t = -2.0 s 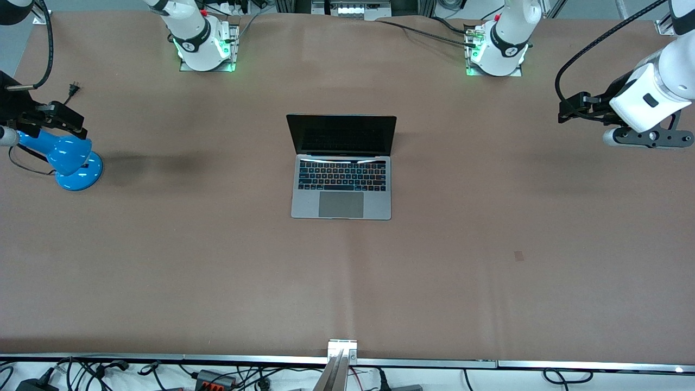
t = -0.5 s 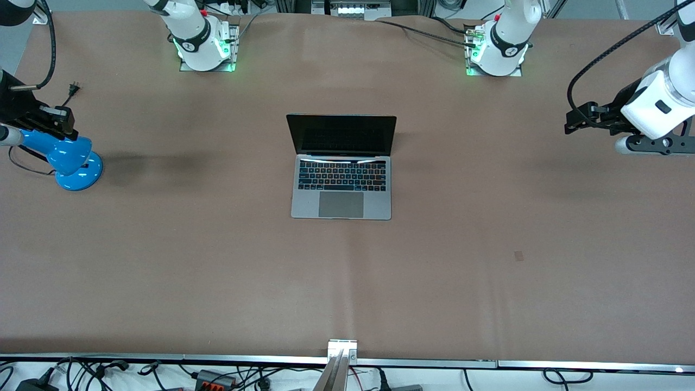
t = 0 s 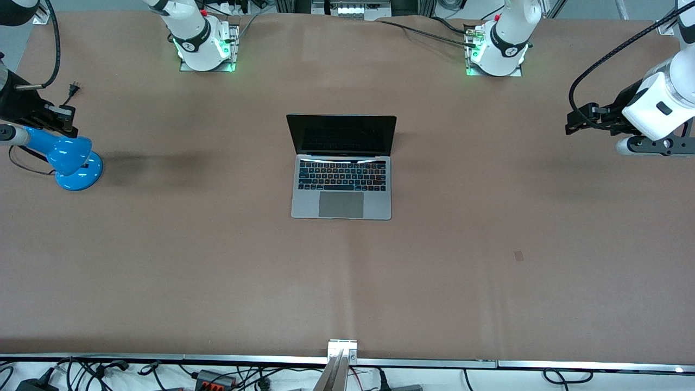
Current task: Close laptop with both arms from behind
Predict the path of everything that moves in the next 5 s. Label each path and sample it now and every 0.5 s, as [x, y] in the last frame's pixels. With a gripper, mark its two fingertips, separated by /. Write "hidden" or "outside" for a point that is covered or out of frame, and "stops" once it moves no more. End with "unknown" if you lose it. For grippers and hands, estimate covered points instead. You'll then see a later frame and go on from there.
silver laptop: [341, 166] [341, 166] [341, 166] [341, 166] [341, 166] [341, 166] [341, 166] [341, 168] [341, 174] [341, 184] [341, 187]
robot's left gripper: [567, 131]/[609, 132] [574, 132]/[593, 133] [563, 127]/[563, 127] [474, 128]/[474, 128] [421, 109]/[422, 109] [400, 102]/[401, 103] [393, 111]/[393, 111] [384, 122]/[384, 122] [381, 132]/[381, 133] [384, 151]/[384, 151] [387, 167]/[387, 168]
robot's right gripper: [74, 135]/[75, 135] [81, 134]/[81, 134] [110, 126]/[111, 126] [179, 126]/[179, 126] [241, 116]/[241, 116] [273, 105]/[274, 105] [289, 104]/[289, 104] [292, 115]/[292, 115] [294, 128]/[295, 127] [297, 145]/[298, 145] [297, 163]/[298, 163]

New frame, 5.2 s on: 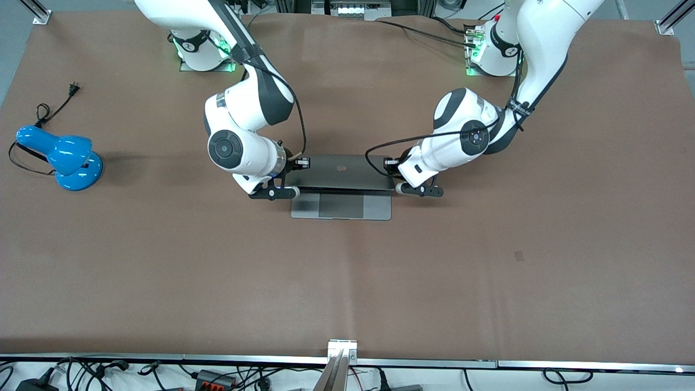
robot's left gripper: [388, 172]/[388, 172] [388, 182]/[389, 182] [387, 187]/[387, 187] [386, 190]/[386, 190] [391, 191]/[391, 191] [416, 184]/[417, 184] [473, 166]/[474, 166] [524, 145]/[524, 145] [539, 131]/[540, 131] [538, 130]/[538, 130] [540, 132]/[560, 133]
robot's right gripper: [298, 167]/[299, 167] [298, 181]/[298, 181] [300, 188]/[300, 188] [301, 190]/[301, 190] [302, 190]/[302, 190] [271, 195]/[271, 195] [232, 189]/[234, 189] [173, 195]/[202, 197] [93, 195]/[131, 204] [19, 185]/[61, 190] [24, 165]/[69, 168]

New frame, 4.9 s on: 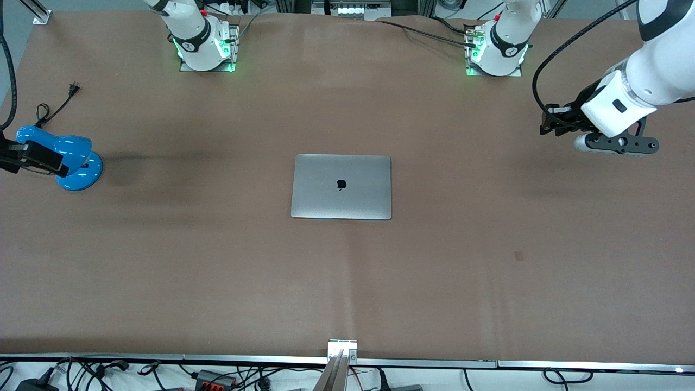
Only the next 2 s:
robot's left gripper: [541, 131]/[555, 132] [541, 132]/[583, 134] [543, 130]/[585, 136] [548, 129]/[591, 135] [549, 129]/[591, 135]
robot's right gripper: [21, 169]/[65, 173] [35, 145]/[78, 148] [39, 132]/[81, 135] stops

